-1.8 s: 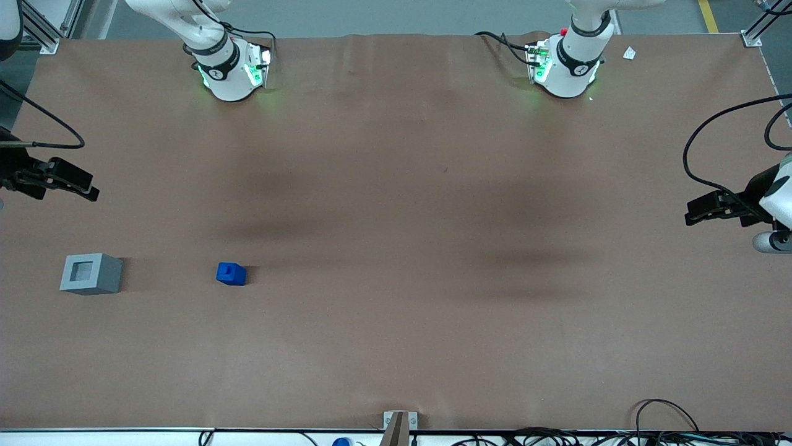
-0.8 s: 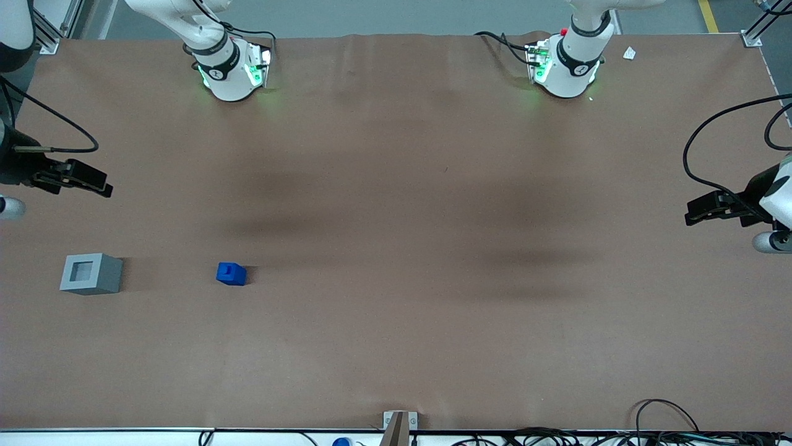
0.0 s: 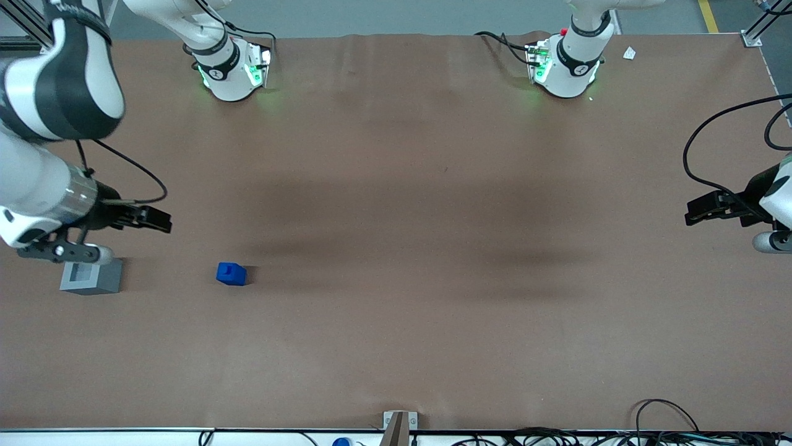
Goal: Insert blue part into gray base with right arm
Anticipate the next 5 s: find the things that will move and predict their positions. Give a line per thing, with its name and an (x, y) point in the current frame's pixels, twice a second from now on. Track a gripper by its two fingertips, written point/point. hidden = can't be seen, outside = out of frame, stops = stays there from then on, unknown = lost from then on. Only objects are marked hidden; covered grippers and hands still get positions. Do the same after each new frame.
blue part: (231, 274) (231, 274) (231, 274) (231, 274) (231, 274) (231, 274) (231, 274) (229, 275) (205, 276) (161, 271) (108, 262)
gripper: (126, 225)/(169, 228) (162, 251)/(201, 255) (185, 269)/(220, 273) (203, 275)/(237, 279) (214, 273)/(247, 276) (213, 272)/(245, 276) (218, 273)/(241, 276) (218, 276)/(236, 278) (201, 281)/(219, 283) (143, 271)/(162, 274) (88, 262)/(108, 263)

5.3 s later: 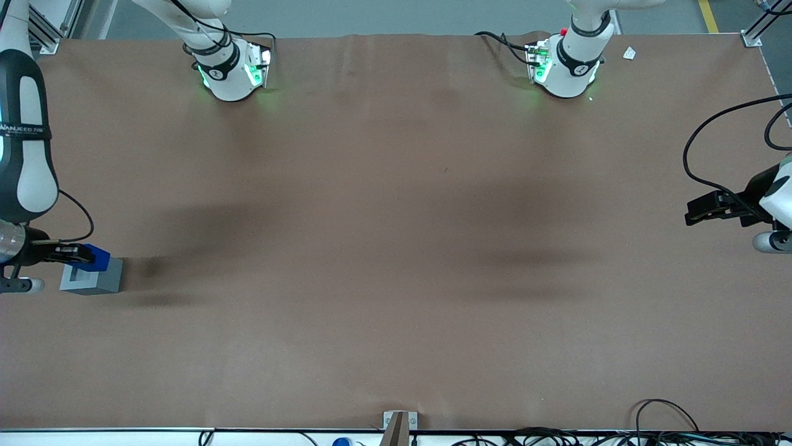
blue part: (93, 258) (74, 258) (68, 256) (67, 264) (73, 261) stops
gripper: (73, 260)/(93, 260) (55, 260)/(76, 259) (50, 259)/(70, 258) (48, 266)/(69, 265) (55, 263)/(74, 263) stops

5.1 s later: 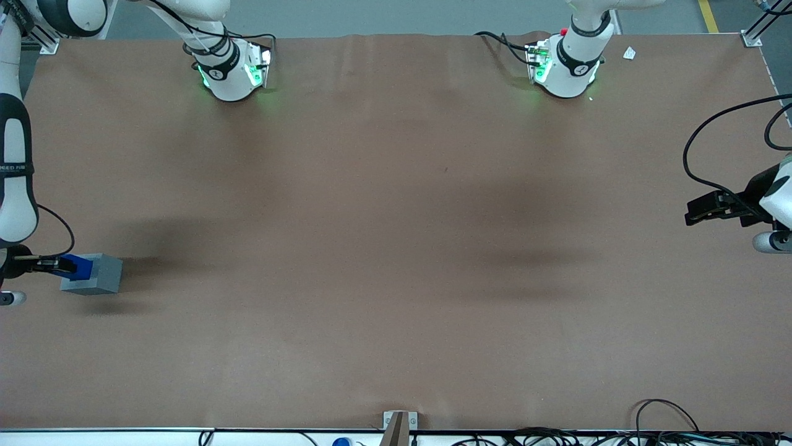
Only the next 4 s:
gripper: (56, 269)/(76, 269) (56, 269)/(76, 268) (59, 270)/(79, 269) (54, 270)/(82, 268) (40, 277)/(78, 273) (29, 267)/(73, 262) (34, 237)/(83, 235) (27, 196)/(79, 195) (22, 172)/(74, 171)

